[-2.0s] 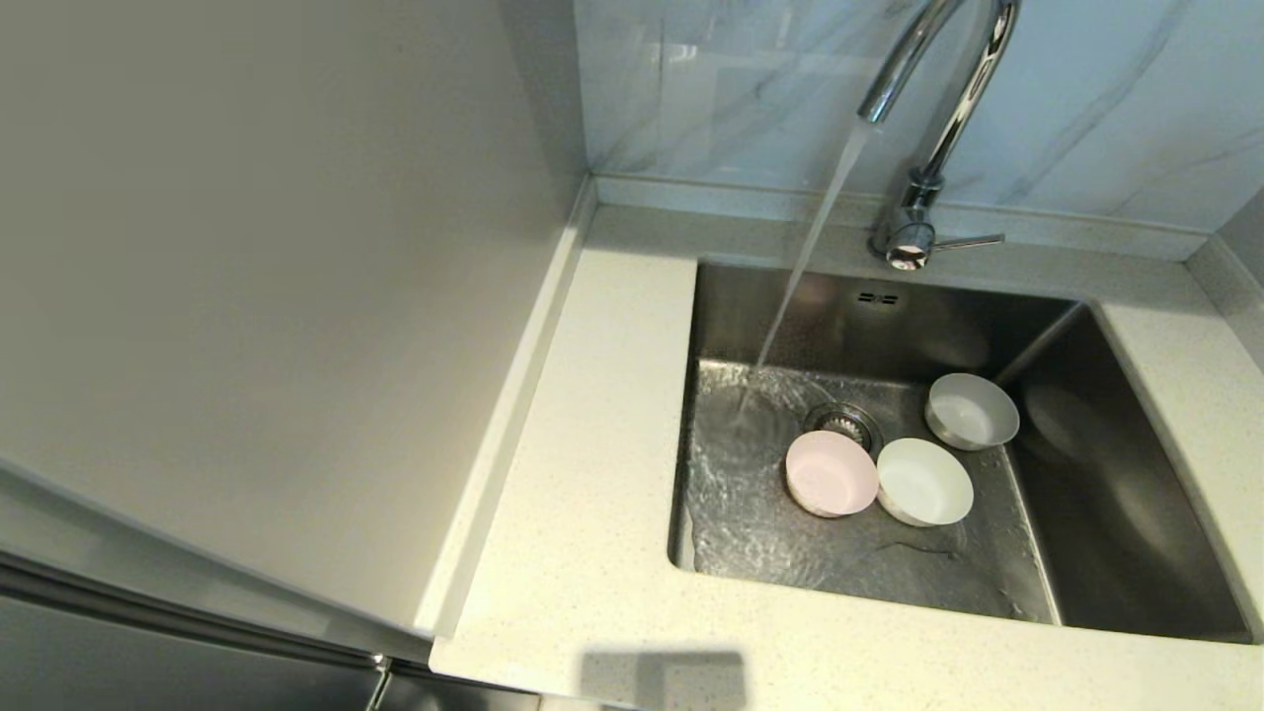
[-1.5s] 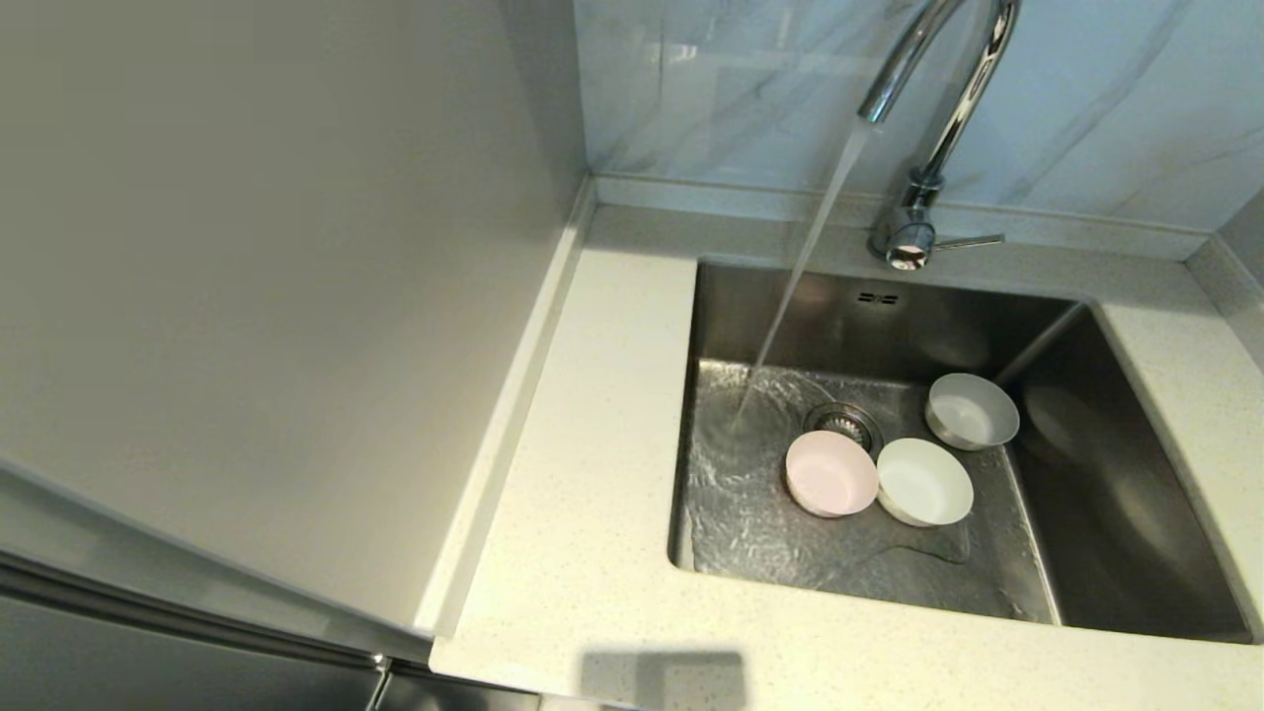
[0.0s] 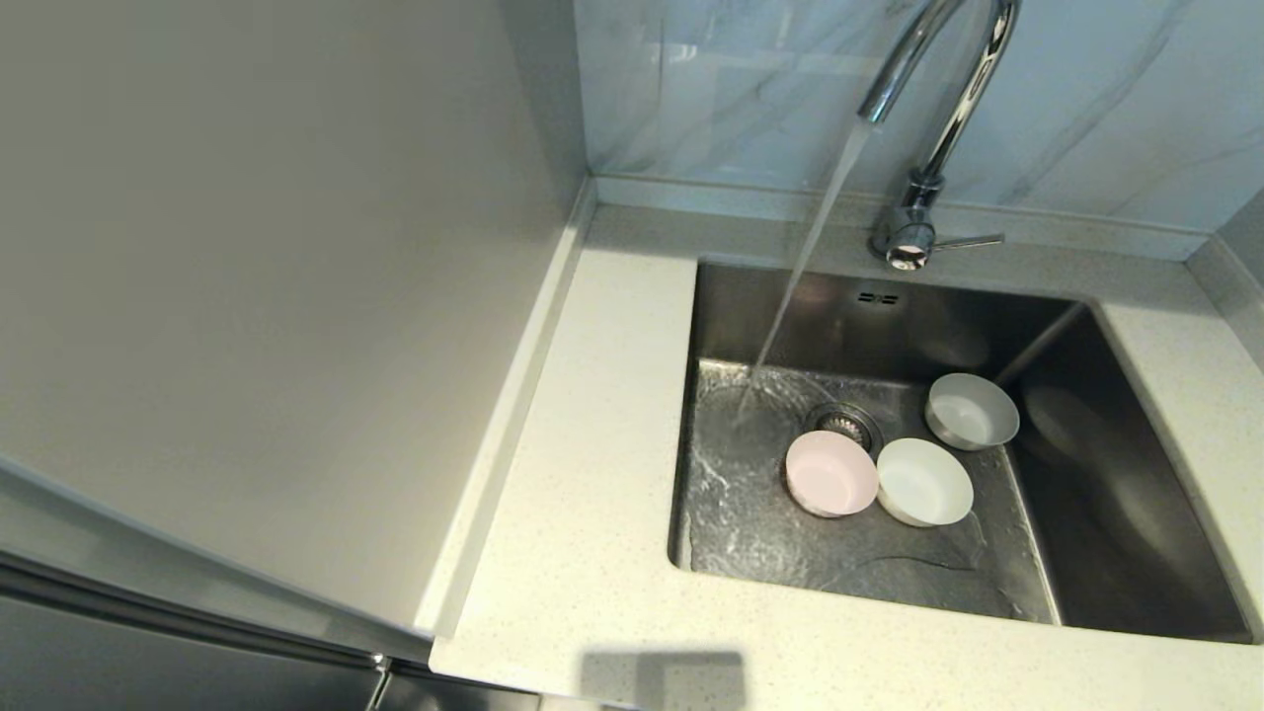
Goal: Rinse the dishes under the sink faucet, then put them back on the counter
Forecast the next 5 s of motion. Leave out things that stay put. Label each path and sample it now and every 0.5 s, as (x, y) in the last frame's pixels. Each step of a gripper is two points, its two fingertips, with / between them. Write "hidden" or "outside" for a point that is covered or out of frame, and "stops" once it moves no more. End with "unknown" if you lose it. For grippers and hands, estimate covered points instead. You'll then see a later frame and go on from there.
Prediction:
robot's right gripper: outside outside (1249, 659)/(1252, 659) (1153, 410)/(1156, 410) (1063, 348)/(1066, 348) (1008, 315)/(1010, 315) (971, 292)/(974, 292) (963, 254)/(965, 254) (960, 227)/(962, 226) (964, 238)/(966, 238) (1003, 302)/(1006, 302)

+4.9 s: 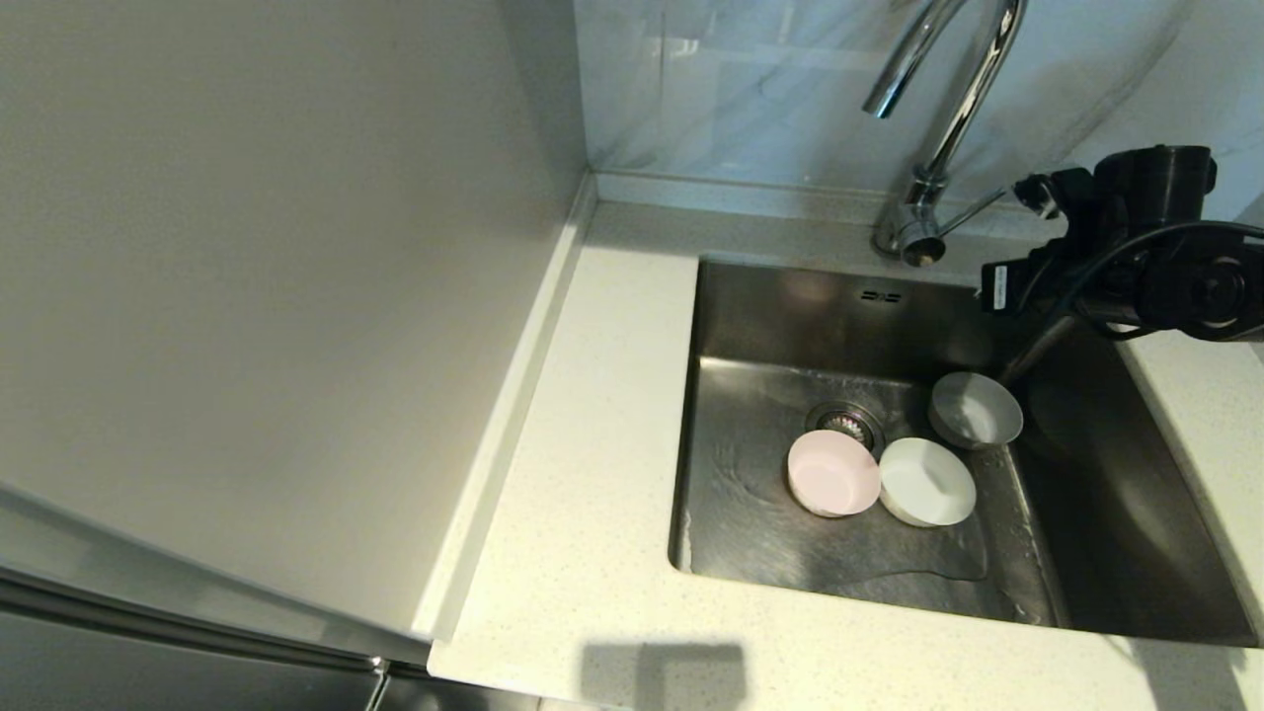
gray bowl: (972, 411) (972, 411) (972, 411) (972, 411) (972, 411) (972, 411) (976, 409) (989, 402) (1022, 400) (1085, 367) (1142, 323)
robot's right gripper: (991, 284)/(993, 284) (1031, 350)/(1033, 350) (1008, 377)/(1062, 363) (969, 416)/(1035, 399) (924, 403)/(989, 390) (912, 409)/(976, 398) (933, 410)/(951, 407) (952, 403)/(953, 403) (979, 406)/(981, 406) (1032, 383)/(1034, 383) (1082, 287)/(1085, 287)

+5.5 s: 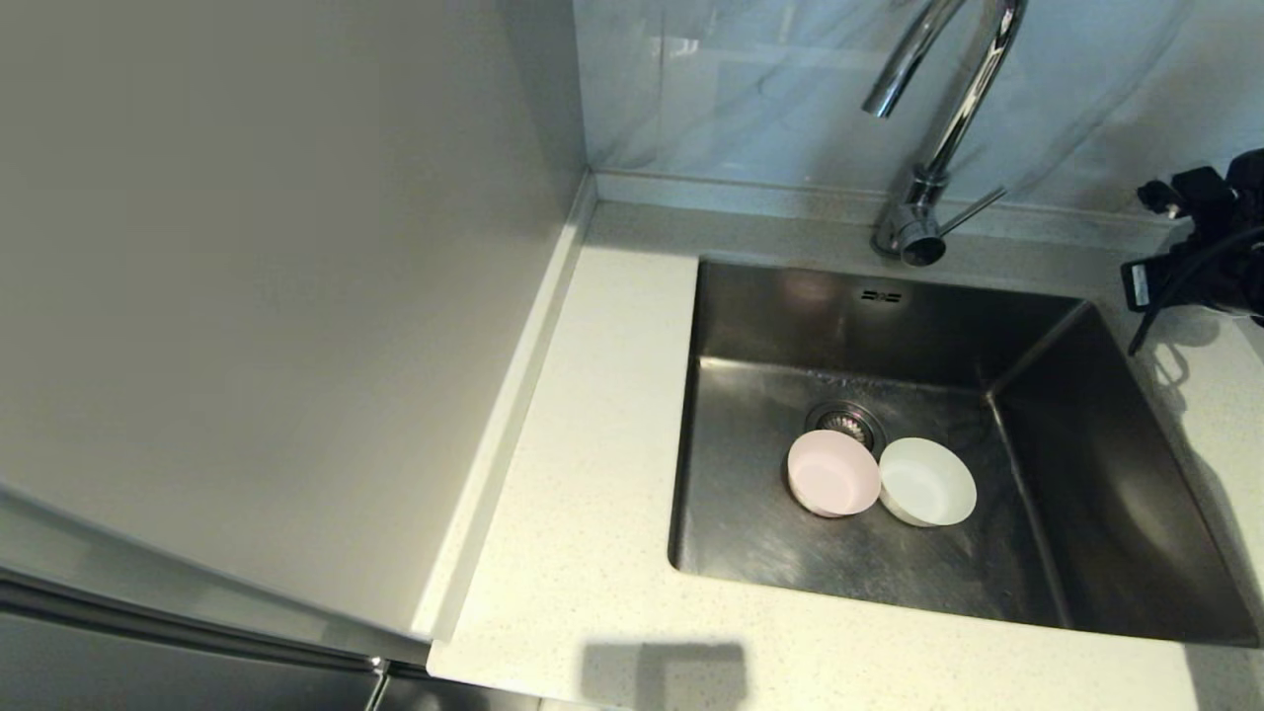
gray bowl: (1197, 277) (1199, 295) stops
white bowl: (926, 482) (926, 482) (926, 482) (926, 482) (926, 482) (926, 482) (926, 482) (926, 482) (927, 481) (931, 467) (949, 429)
robot's right gripper: (1148, 277)/(1151, 277) (1157, 296)/(1159, 295) (1137, 305)/(1186, 293) (1107, 308)/(1190, 290) (989, 388)/(1070, 362) (956, 455)/(1036, 424) (944, 450)/(1016, 418) (953, 475)/(1020, 444) (941, 476)/(1006, 446) (953, 468)/(985, 454) (989, 421)/(991, 420)

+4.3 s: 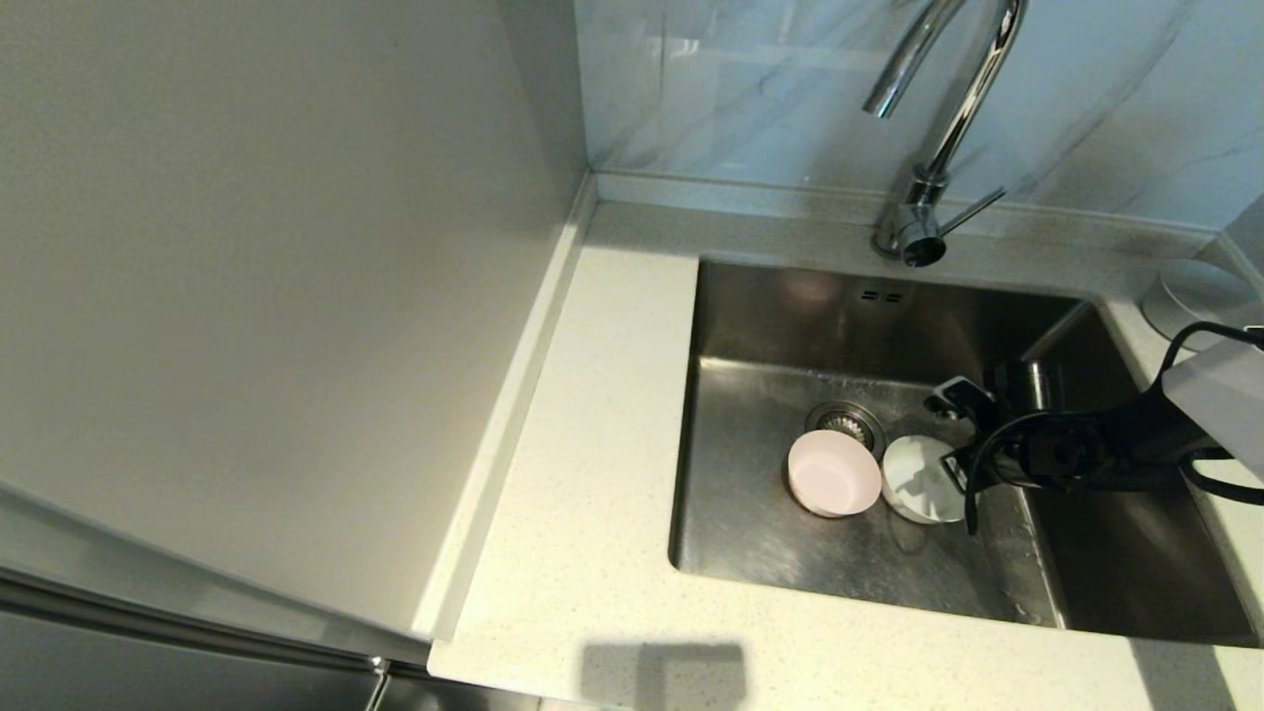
white bowl: (928, 480) (938, 441) (975, 412) (1007, 380) (1122, 365) (1206, 370) (1229, 391) (1247, 408) stops
robot's right gripper: (949, 472)/(991, 453) (975, 432)/(977, 431) (1018, 399)/(1020, 398) (1053, 368)/(1055, 367) (1175, 327)/(1178, 326) outside outside outside (1124, 314)/(1222, 287) (963, 405)/(1042, 369) (899, 426)/(968, 393)

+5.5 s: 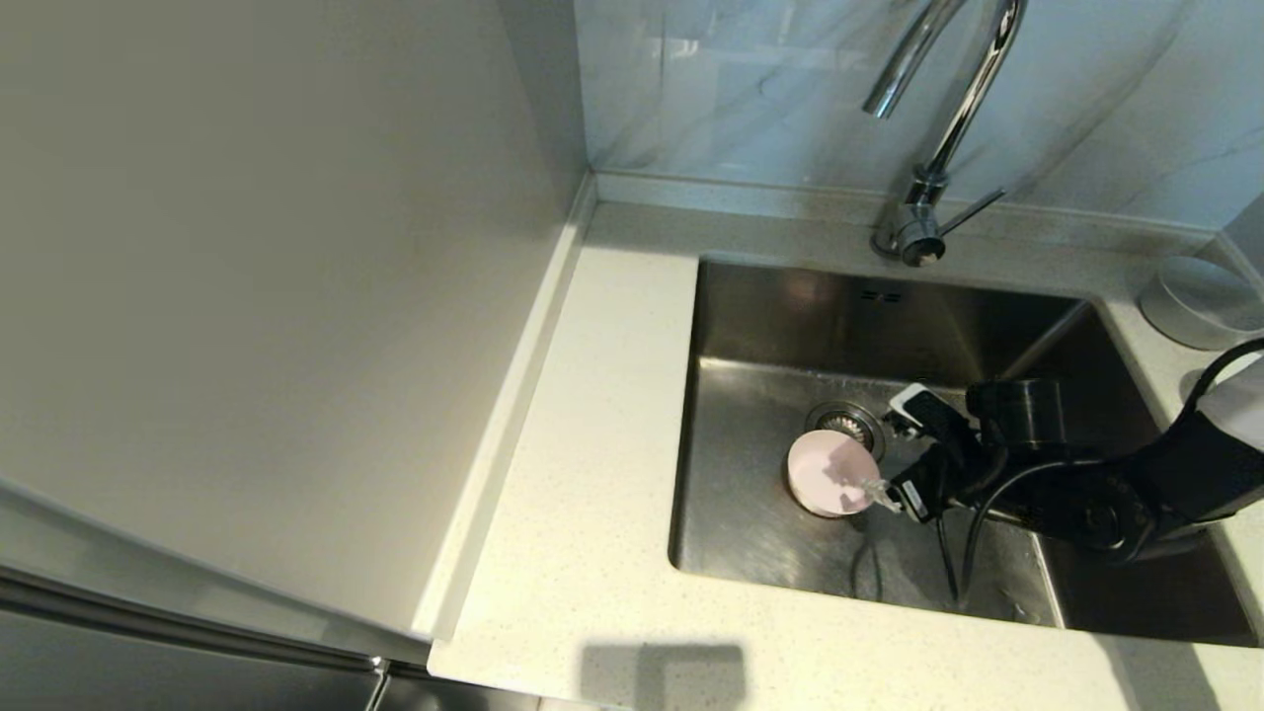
pink bowl: (833, 474) (833, 474) (833, 474) (833, 474) (832, 465) (845, 437) (936, 420) (1086, 415) (1217, 411) hidden hidden
robot's right gripper: (869, 488)/(928, 448) (849, 496)/(906, 456) (839, 477)/(896, 441) (841, 479)/(888, 450) (864, 455)/(867, 453) (878, 425)/(879, 424) (914, 382)/(915, 381) (1041, 349)/(1043, 349) outside outside outside

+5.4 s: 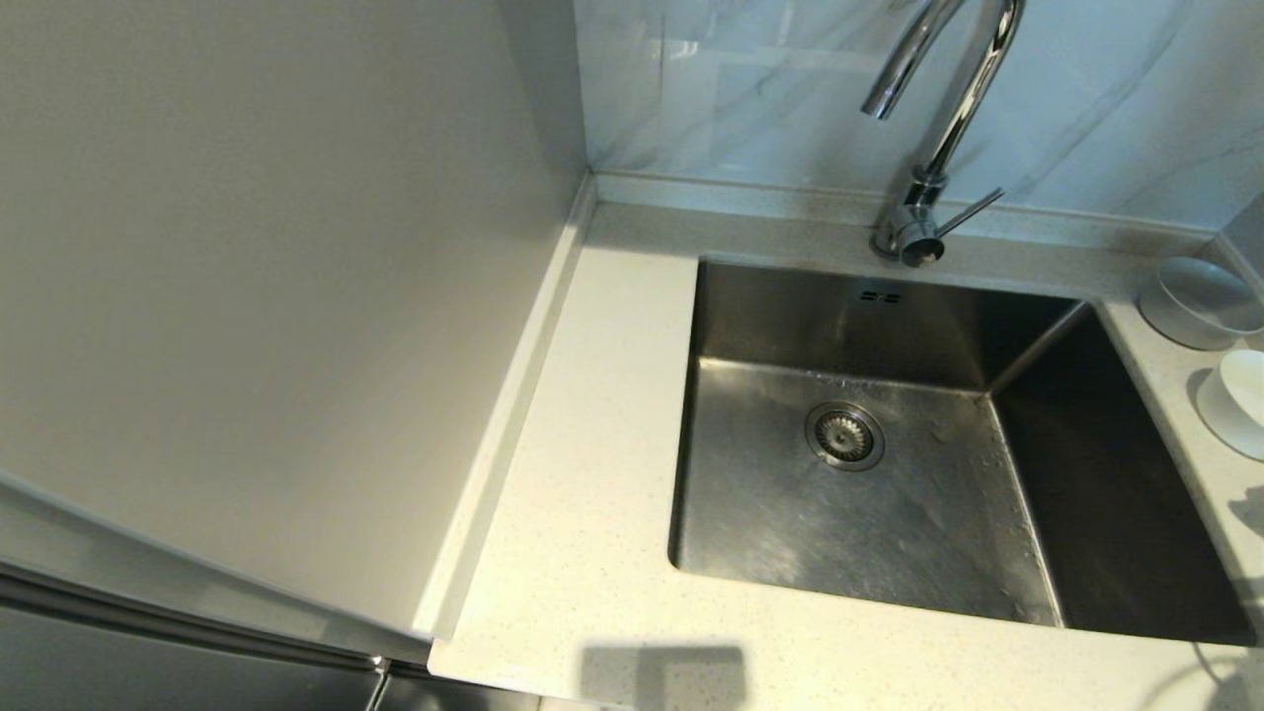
robot's right gripper: outside outside outside (1260, 305)/(1262, 305) outside outside outside outside outside stops

